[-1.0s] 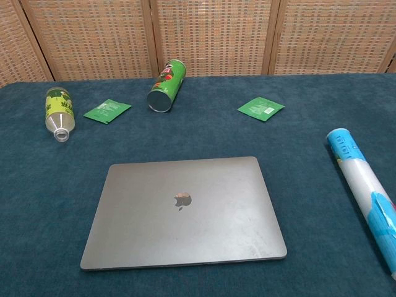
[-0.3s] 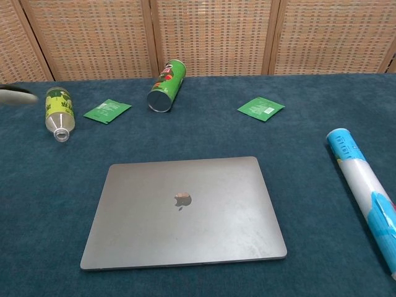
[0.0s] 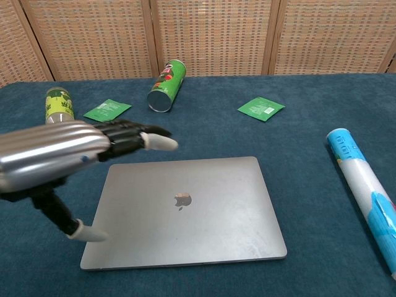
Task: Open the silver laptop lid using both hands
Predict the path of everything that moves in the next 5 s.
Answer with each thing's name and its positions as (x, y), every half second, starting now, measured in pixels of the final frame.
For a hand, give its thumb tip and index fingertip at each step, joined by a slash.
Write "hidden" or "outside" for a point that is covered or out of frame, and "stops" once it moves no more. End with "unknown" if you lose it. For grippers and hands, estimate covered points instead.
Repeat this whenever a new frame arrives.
silver laptop: (184, 213) (184, 213) (184, 213) (184, 213) (184, 211) (186, 199) (186, 181) (185, 171) stops
left robot hand: (107, 236)/(178, 146) (166, 256)/(235, 173) (182, 270)/(243, 192) (186, 271)/(245, 198) (189, 267)/(243, 197) (194, 238)/(240, 184) (191, 195)/(232, 148) (188, 168)/(223, 124) (188, 156)/(222, 113) (187, 150)/(219, 107) (184, 145)/(217, 102)
right robot hand: outside outside outside outside outside outside outside (368, 207)/(320, 177) (319, 202)/(280, 179) (293, 208)/(259, 190) (285, 206)/(259, 196)

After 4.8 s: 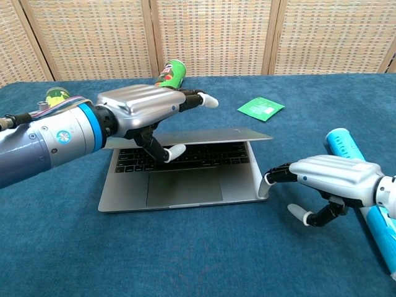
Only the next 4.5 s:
silver laptop: (184, 169) (184, 168) (182, 161) (180, 142) (179, 128) (179, 125) stops
left robot hand: (185, 147)/(218, 104) (184, 143)/(216, 100) (174, 124)/(204, 82) (151, 88)/(176, 48) (133, 61)/(152, 24) (125, 55)/(140, 21) (119, 53)/(137, 17) (51, 53)/(78, 16) (0, 53)/(33, 17) outside
right robot hand: (288, 206)/(260, 196) (280, 207)/(256, 197) (277, 208)/(255, 199) (276, 207)/(255, 202) (274, 207)/(255, 203) (276, 208)/(257, 205) (272, 203)/(253, 198) (319, 130)/(296, 119) (355, 75)/(329, 61) outside

